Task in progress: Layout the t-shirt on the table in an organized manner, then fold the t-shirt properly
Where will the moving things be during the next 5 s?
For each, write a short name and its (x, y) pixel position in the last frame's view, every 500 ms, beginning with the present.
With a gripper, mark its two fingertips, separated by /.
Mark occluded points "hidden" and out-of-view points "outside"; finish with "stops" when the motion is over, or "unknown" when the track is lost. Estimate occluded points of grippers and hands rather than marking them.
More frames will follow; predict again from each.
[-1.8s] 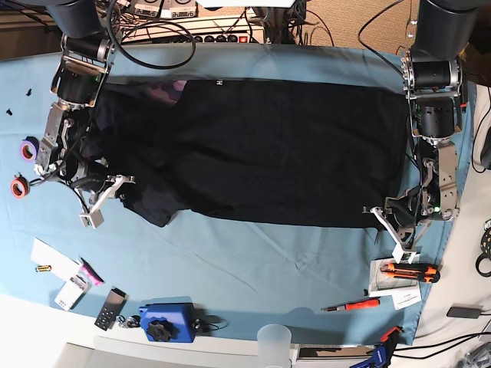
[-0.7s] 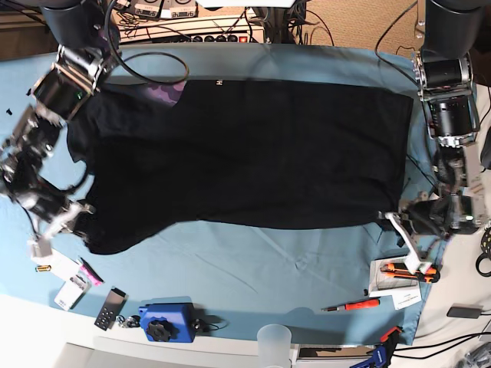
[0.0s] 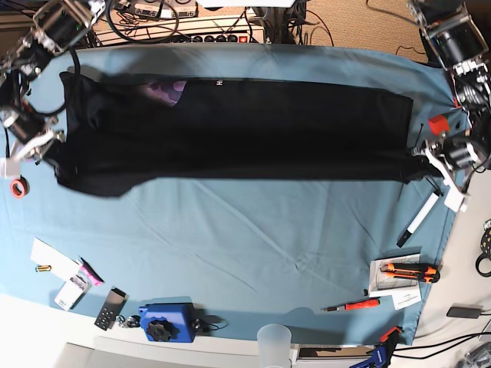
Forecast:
black t-shirt with sun print: (233, 132) (234, 121) stops
robot's left gripper: (407, 180)/(405, 180) (401, 142)/(399, 141) (403, 143)/(398, 142) (425, 146)/(414, 143) (418, 138)/(407, 132) (416, 114)/(404, 108) (410, 107)/(409, 107) (413, 112)/(412, 112) (433, 121)/(432, 120) (445, 139)/(426, 136) (422, 142)/(405, 139)
robot's right gripper: (78, 170)/(77, 170) (84, 127)/(83, 127) stops

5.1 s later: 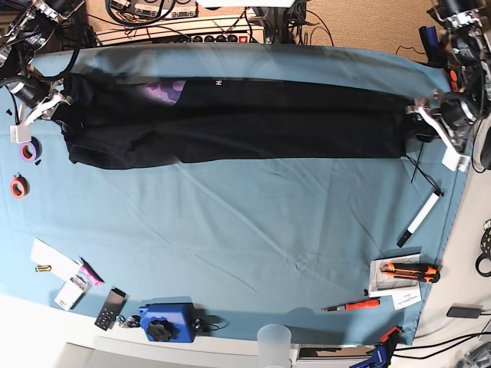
black t-shirt with sun print: (234, 121) (234, 121) (233, 121) (222, 120) (203, 119) (196, 119) (196, 119) (190, 118) stops
robot's left gripper: (416, 142)/(399, 139) (407, 132)/(391, 132) (388, 132)/(385, 132) (399, 140)/(397, 139) (302, 125)/(299, 123) (257, 125)/(255, 123) (256, 128)/(253, 126) (227, 120)/(224, 118) (206, 130)/(188, 111) (265, 149)/(245, 135) (207, 111)/(191, 96)
robot's right gripper: (84, 125)/(83, 125) (84, 125)/(83, 125) (84, 126)/(83, 126) (84, 126)/(83, 125) (83, 129)/(82, 129) (85, 133)/(79, 132) (32, 130)/(26, 129) (25, 131)/(19, 130) (26, 130)/(19, 129) (20, 135)/(14, 134) (20, 135)/(14, 134)

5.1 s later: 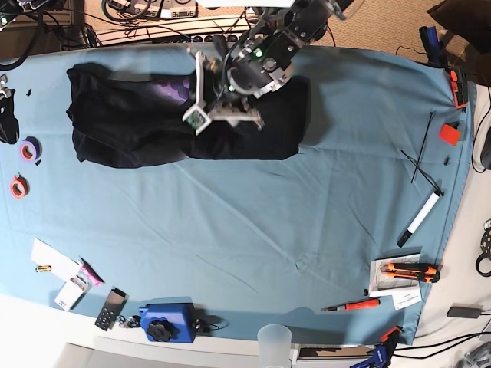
black t-shirt with sun print: (187, 118) (187, 118) (187, 118) (187, 118) (187, 118) (187, 118) (189, 118) (150, 121) (137, 128) (169, 123) (173, 122)
robot's left gripper: (205, 115)/(190, 99) (251, 155)/(232, 139) (256, 146)/(237, 130) (256, 146)/(237, 130) (256, 146)/(237, 130) (256, 146)/(237, 130) (253, 148)/(234, 132) (258, 148)/(239, 134) (342, 144)/(341, 144) (384, 145)/(384, 145) (369, 145)/(369, 145)
robot's right gripper: (20, 137)/(13, 136) (20, 128)/(14, 127) (63, 121)/(50, 119) (108, 126)/(100, 122) (94, 123)/(82, 120) (96, 118)/(83, 113) (125, 118)/(116, 116) (74, 126)/(71, 126) (75, 142)/(72, 142) (168, 124)/(164, 126) (199, 113)/(187, 123)

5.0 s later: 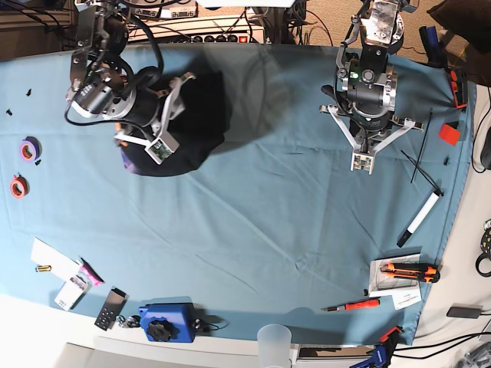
black t-shirt with sun print: (173, 122) (180, 117) (182, 115) (183, 113) (181, 110) (182, 113) (183, 113) (183, 113) (180, 114) (176, 116) (183, 121)
robot's left gripper: (369, 145)/(369, 145) (369, 147)/(368, 147) (352, 142)/(352, 142) (244, 142)/(243, 142) (207, 142)/(207, 142) (213, 138)/(213, 138) (207, 116)/(202, 112) (238, 110)/(212, 100) (224, 103)/(200, 98) (197, 104)/(189, 102) (197, 107)/(194, 106)
robot's right gripper: (199, 113)/(187, 123) (233, 116)/(223, 130) (193, 151)/(193, 152) (160, 118)/(159, 118) (164, 98)/(164, 98) (162, 146)/(162, 146) (160, 146)/(160, 146) (154, 160)/(154, 160) (153, 161)/(153, 161) (155, 186)/(154, 186) (75, 211)/(75, 211)

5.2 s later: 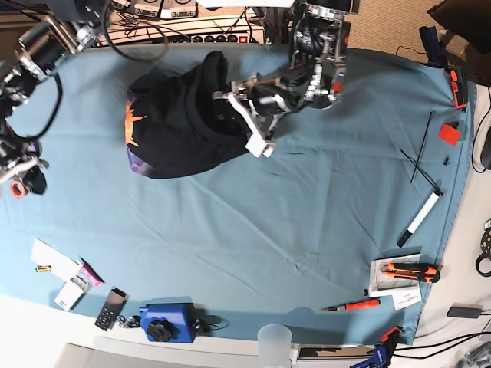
black t-shirt with sun print: (186, 123) (183, 133) (179, 144) (172, 161) (164, 179) (158, 194) stops
robot's left gripper: (214, 118)/(210, 117) (210, 122)/(206, 121) (204, 145)/(201, 142) (196, 191)/(194, 187) (177, 214)/(175, 209) (170, 246)/(162, 229) (236, 263)/(236, 262) (307, 271)/(307, 271) (347, 262)/(347, 262) (402, 258)/(402, 258) (432, 179)/(431, 179)
robot's right gripper: (48, 188)/(48, 188) (60, 151)/(60, 151) (63, 146)/(63, 146) (66, 147)/(66, 147) (80, 143)/(80, 143) (80, 143)/(80, 143) (99, 168)/(98, 168) (165, 206)/(164, 206) (166, 230)/(166, 230) (146, 259)/(146, 259) (130, 183)/(130, 183)

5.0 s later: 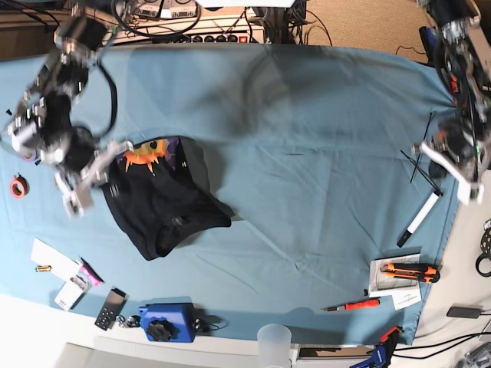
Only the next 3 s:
robot's left gripper: (432, 179)/(431, 179) (417, 87)/(417, 87) (405, 25)/(405, 25) outside outside outside unknown
robot's right gripper: (130, 183)/(130, 183) (114, 92)/(113, 92) (119, 26)/(119, 26) outside outside (175, 13)/(175, 13) unknown

